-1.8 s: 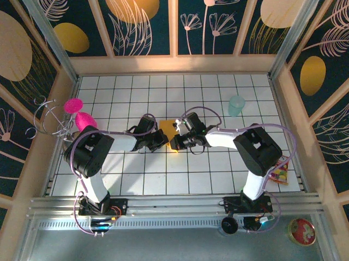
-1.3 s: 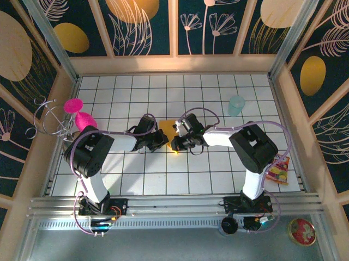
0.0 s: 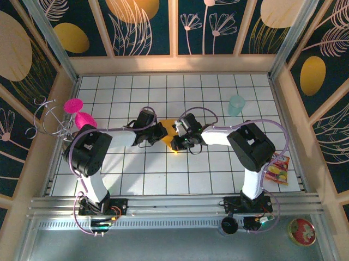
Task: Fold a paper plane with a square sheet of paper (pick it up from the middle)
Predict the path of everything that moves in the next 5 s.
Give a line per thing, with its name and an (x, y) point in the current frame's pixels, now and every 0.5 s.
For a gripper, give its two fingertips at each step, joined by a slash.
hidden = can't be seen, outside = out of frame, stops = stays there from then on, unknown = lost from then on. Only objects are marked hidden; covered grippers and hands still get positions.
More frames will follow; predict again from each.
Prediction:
robot's left gripper: (166, 134)/(166, 134) (164, 136)/(164, 136) (164, 135)/(164, 135) (164, 135)/(164, 135) (164, 136)/(164, 136) (164, 136)/(164, 136) (164, 136)/(164, 136) (164, 135)/(164, 135) (158, 133)/(158, 132) (150, 127)/(153, 125) (158, 140)/(162, 136)
robot's right gripper: (172, 147)/(172, 147) (172, 147)/(172, 147) (166, 140)/(166, 140) (166, 143)/(166, 143) (171, 149)/(171, 149) (181, 152)/(181, 152) (171, 139)/(171, 139) (172, 141)/(172, 141) (172, 140)/(172, 140) (172, 139)/(172, 139) (170, 130)/(173, 131)

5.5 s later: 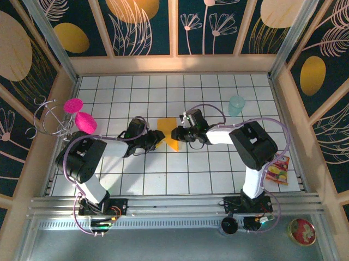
robot's left gripper: (162, 142)/(165, 137) (163, 141)/(166, 137) (164, 139)/(167, 135) (161, 138)/(165, 134) (163, 137)/(167, 133) (159, 137)/(163, 133) (160, 136)/(164, 132) (163, 135)/(166, 132) (161, 133)/(164, 131) (163, 130)/(166, 128) (164, 131)/(166, 130)

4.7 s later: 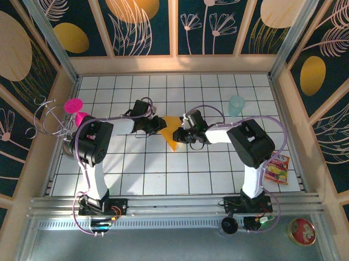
robot's right gripper: (173, 138)/(174, 138) (173, 137)/(175, 137) (168, 134)/(175, 132) (165, 138)/(172, 135) (167, 137)/(171, 135) (170, 138)/(172, 137) (171, 139)/(172, 138) (172, 139)/(173, 139) (170, 140)/(173, 138) (166, 137)/(169, 135) (168, 137)/(168, 136)

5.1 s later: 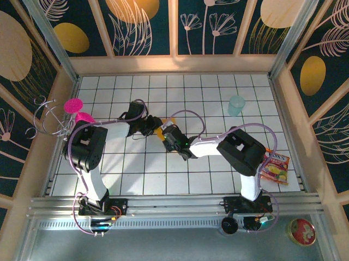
robot's left gripper: (159, 128)/(162, 125) (149, 125)/(153, 120) (157, 132)/(160, 127) (163, 135)/(166, 130) (162, 137)/(168, 131) (163, 137)/(169, 132) (162, 137)/(168, 133) (163, 137)/(168, 133) (163, 137)/(168, 133) (162, 136)/(169, 132) (162, 132)/(169, 128)
robot's right gripper: (168, 138)/(169, 138) (171, 140)/(171, 140) (172, 137)/(172, 136) (173, 137)/(173, 137) (174, 138)/(174, 138) (175, 139)/(175, 139) (174, 140)/(175, 140) (175, 140)/(177, 141) (176, 142)/(177, 142) (177, 142)/(177, 142) (179, 141)/(179, 141)

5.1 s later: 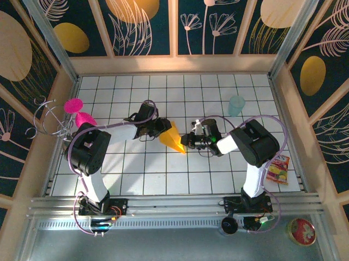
robot's left gripper: (165, 130)/(170, 127) (173, 129)/(174, 128) (173, 131)/(174, 130) stops

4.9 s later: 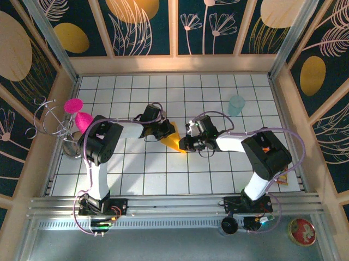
robot's right gripper: (178, 147)/(179, 147) (179, 147)/(180, 147) (180, 149)/(181, 149) (181, 150)/(182, 150) (187, 152)/(187, 152) (177, 141)/(177, 141) (178, 142)/(179, 142) stops

